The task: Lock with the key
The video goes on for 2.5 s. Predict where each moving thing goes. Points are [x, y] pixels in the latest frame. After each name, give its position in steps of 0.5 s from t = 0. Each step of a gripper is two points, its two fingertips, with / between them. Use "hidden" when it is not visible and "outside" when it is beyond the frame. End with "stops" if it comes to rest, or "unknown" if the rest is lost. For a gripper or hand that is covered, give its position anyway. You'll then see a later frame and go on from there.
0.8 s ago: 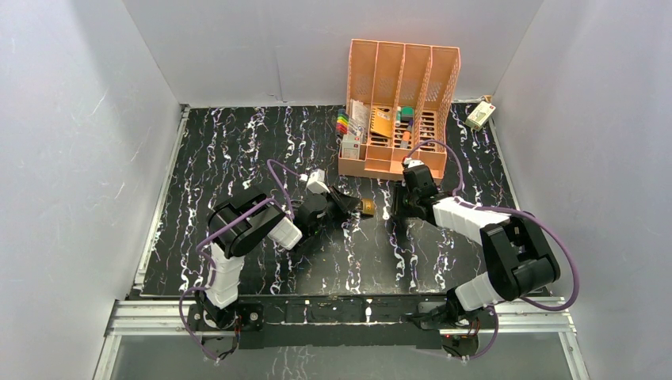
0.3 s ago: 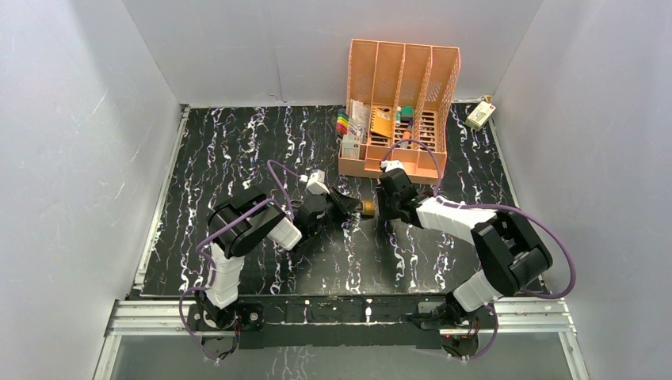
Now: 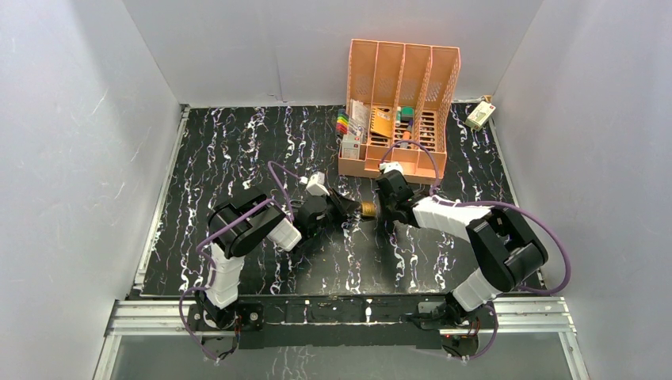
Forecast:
robot's left gripper: [357, 204]/[358, 204] [356, 208]/[361, 207] [354, 206]/[364, 204] [344, 200]/[357, 199] [314, 167]/[341, 168] [231, 166]/[257, 159]
robot's right gripper: [385, 213]/[392, 211] [387, 211]/[393, 210] [387, 212]/[394, 211] [381, 213]/[394, 210] [380, 195]/[409, 189] [401, 188]/[432, 184]

